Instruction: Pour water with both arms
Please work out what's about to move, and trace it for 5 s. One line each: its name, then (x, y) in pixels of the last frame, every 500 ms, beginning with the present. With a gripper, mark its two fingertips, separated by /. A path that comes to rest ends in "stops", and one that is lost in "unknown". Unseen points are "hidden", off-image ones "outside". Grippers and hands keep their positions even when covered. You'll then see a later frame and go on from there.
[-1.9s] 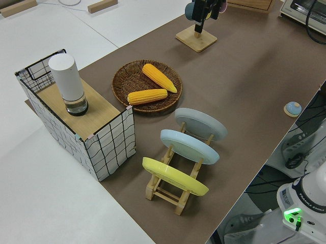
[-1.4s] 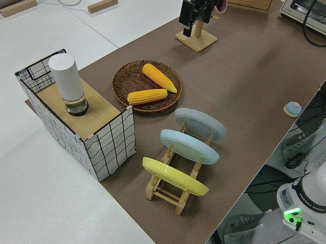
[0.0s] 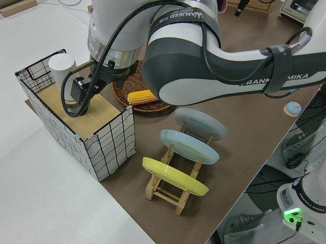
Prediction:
clear water bottle with white sleeve: (69, 84) (69, 84) (69, 84) (69, 84) (66, 80) (64, 74) (77, 52) (94, 32) (129, 26) (158, 23) (177, 28)
pink mug: (218, 5) (218, 4) (217, 3) (217, 2) hidden hidden hidden (243, 8) (243, 29) (240, 47) (230, 60)
robot's left gripper: (118, 86)/(87, 103) (95, 83)/(66, 101) (84, 76)/(58, 95) (81, 77)/(56, 94) (74, 79)/(57, 92) (71, 71)/(52, 84) (77, 47)/(58, 60) (98, 18)/(80, 33) (132, 13)/(118, 26) (168, 16)/(158, 27) (193, 25)/(185, 36)
robot's right gripper: (240, 8)/(236, 15) outside/(224, 6) outside outside outside outside outside outside (259, 17)/(258, 17) (246, 47)/(245, 47) (238, 59)/(237, 59)

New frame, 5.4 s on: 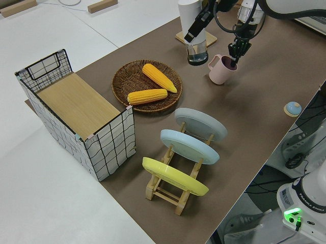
clear water bottle with white sleeve: (193, 32) (197, 32) (200, 32) (209, 34) (227, 41) (245, 47) (255, 53) (253, 57) (251, 61) (248, 61) (246, 61)
robot's left gripper: (196, 29)/(188, 40) (196, 29)/(188, 40) (197, 30)/(189, 40) (212, 30)/(205, 40) (231, 35)/(223, 44) (247, 46)/(239, 54) (262, 52)/(255, 60) (259, 60)/(252, 68) (251, 60)/(244, 68) (247, 60)/(241, 68) (246, 60)/(240, 69)
robot's right gripper: (232, 65)/(231, 65) (232, 61)/(225, 62) (236, 37)/(224, 37) outside outside outside outside stops

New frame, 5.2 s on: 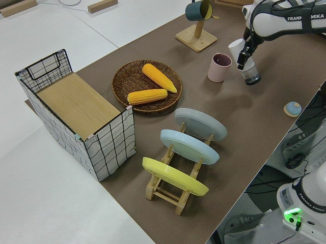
clear water bottle with white sleeve: (244, 62) (245, 62) (245, 61) (245, 60) (245, 60) (246, 60) (247, 59) (248, 58) (231, 45) (213, 31) (188, 23)
robot's left gripper: (246, 61)/(240, 69) (247, 61)/(241, 69) (247, 60)/(241, 68) (246, 59)/(240, 67) (247, 60)/(241, 68) (248, 60)/(241, 68) (249, 57)/(243, 65) (250, 56)/(244, 64) (248, 52)/(242, 60) (225, 40)/(219, 49) (192, 15)/(184, 24)

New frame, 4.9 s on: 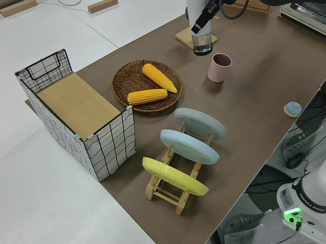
clear water bottle with white sleeve: (200, 21) (155, 28) (111, 35) (73, 44) (63, 61) (65, 71) (67, 80) (68, 83) stops
robot's left gripper: (201, 22)/(194, 31) (161, 1)/(151, 10) (110, 15)/(95, 24) (79, 42)/(62, 53) (70, 59)/(52, 70) (75, 71)/(57, 83) (75, 78)/(57, 90) (77, 75)/(50, 93) (81, 74)/(53, 93) (93, 76)/(65, 95) (115, 77)/(89, 95)

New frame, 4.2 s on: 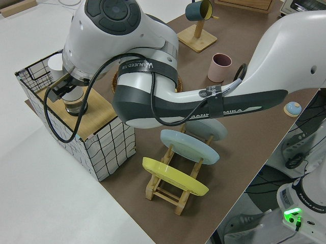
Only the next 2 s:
robot's left gripper: (84, 75)/(56, 95) (101, 79)/(73, 97) (125, 70)/(100, 89) (140, 64)/(116, 82) (162, 49)/(139, 64)

